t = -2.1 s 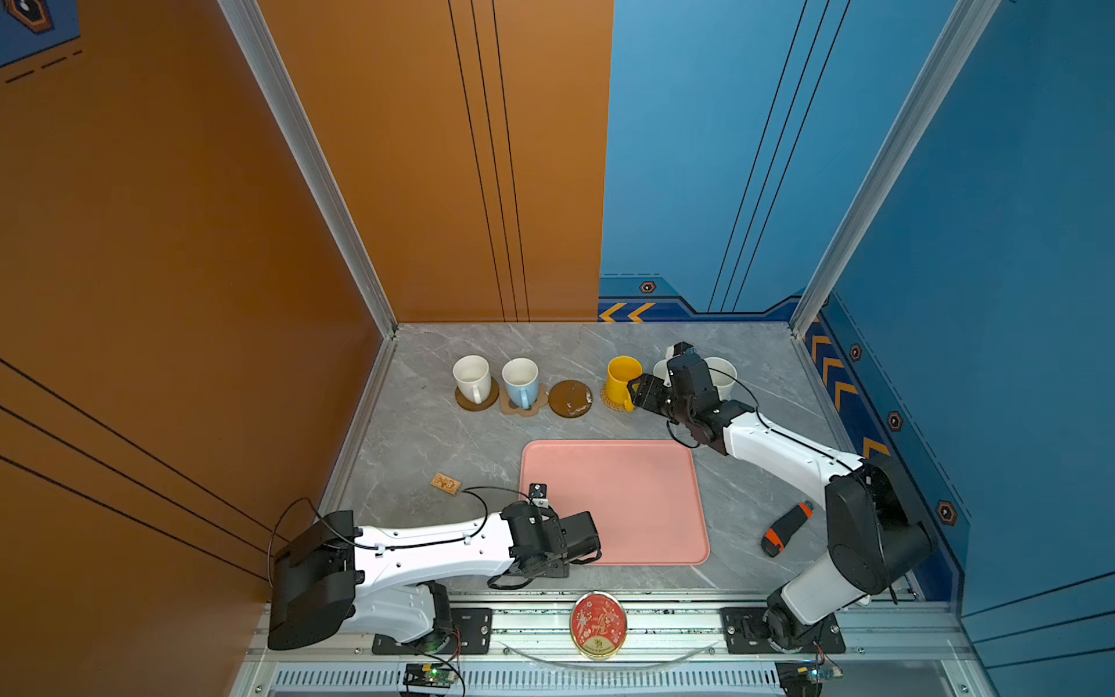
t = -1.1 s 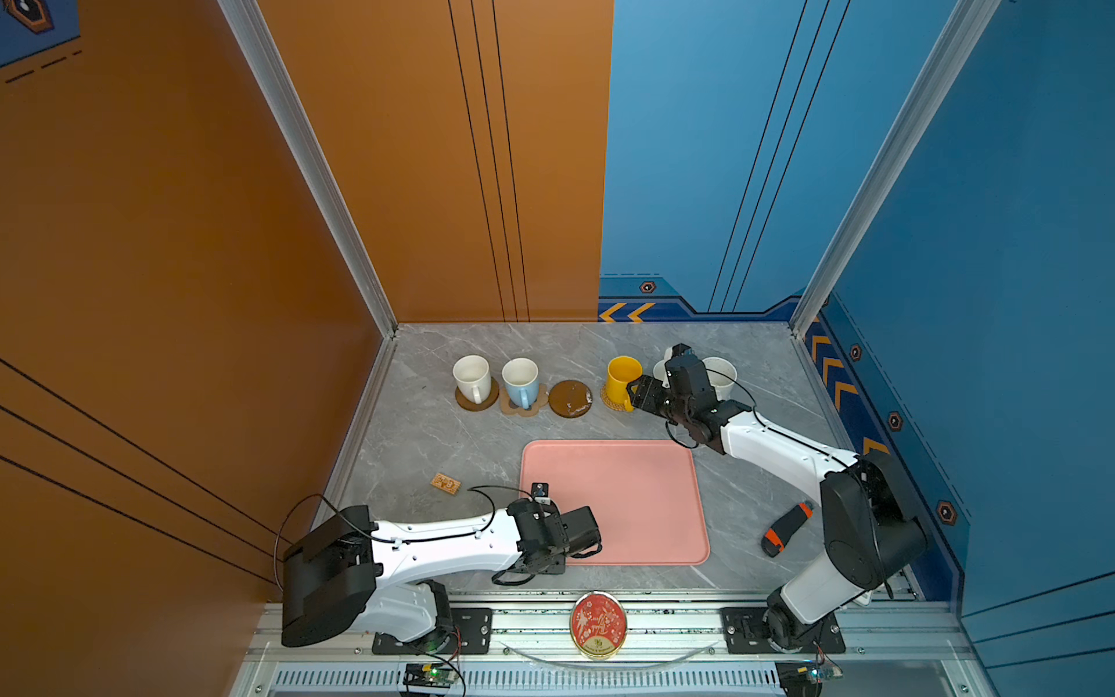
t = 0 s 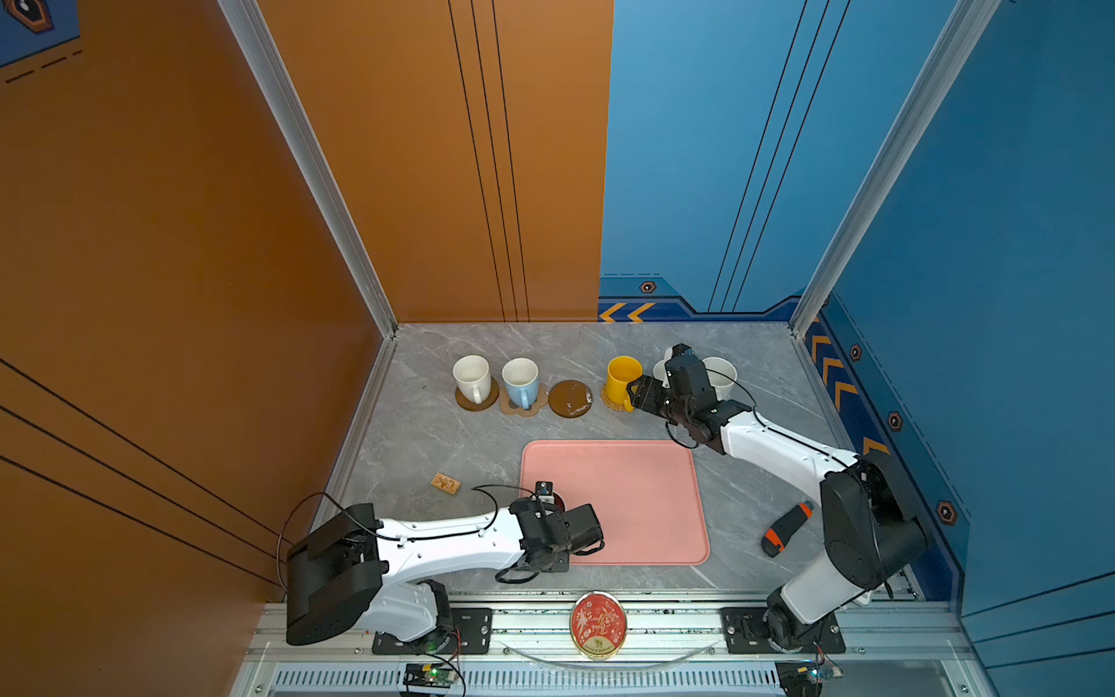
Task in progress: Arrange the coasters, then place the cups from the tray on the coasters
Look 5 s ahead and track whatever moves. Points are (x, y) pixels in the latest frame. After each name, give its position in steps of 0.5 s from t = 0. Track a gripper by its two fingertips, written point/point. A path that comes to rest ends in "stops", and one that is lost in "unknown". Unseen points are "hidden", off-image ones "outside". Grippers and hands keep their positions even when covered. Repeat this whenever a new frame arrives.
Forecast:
white mug with red interior: (547, 514) (549, 509) (554, 499) (559, 483) (564, 462) (569, 434) (571, 410) (571, 395) (571, 388) stops
robot's left gripper: (537, 552)/(544, 553) (539, 549)/(546, 550) (544, 542)/(550, 543) (548, 528)/(554, 528) (557, 505)/(563, 506) (567, 469)/(573, 469) (568, 445)/(574, 445) (570, 424)/(576, 425) (572, 420)/(577, 420) stops

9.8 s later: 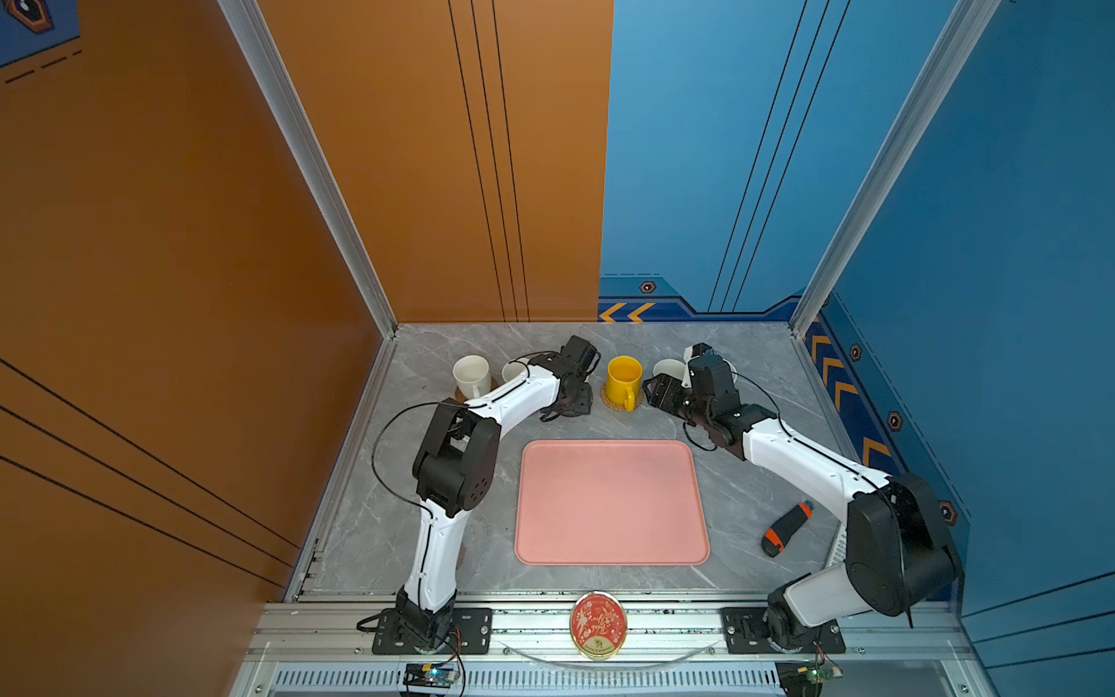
robot's left gripper: (556, 405)/(582, 405) (557, 394)/(586, 395) (555, 390)/(587, 392) (544, 382)/(579, 385) (510, 384)/(556, 391) (469, 397)/(517, 402) (437, 416)/(485, 416) (430, 422)/(476, 421) (434, 427)/(477, 425) (438, 427)/(480, 426) (433, 422)/(474, 419)
robot's right gripper: (646, 385)/(669, 395) (645, 386)/(671, 397) (649, 383)/(679, 395) (651, 379)/(686, 393) (659, 376)/(697, 389) (702, 382)/(749, 392) (751, 414)/(804, 424) (747, 423)/(795, 433) (733, 422)/(778, 429) (726, 418)/(769, 425) (727, 418)/(769, 424)

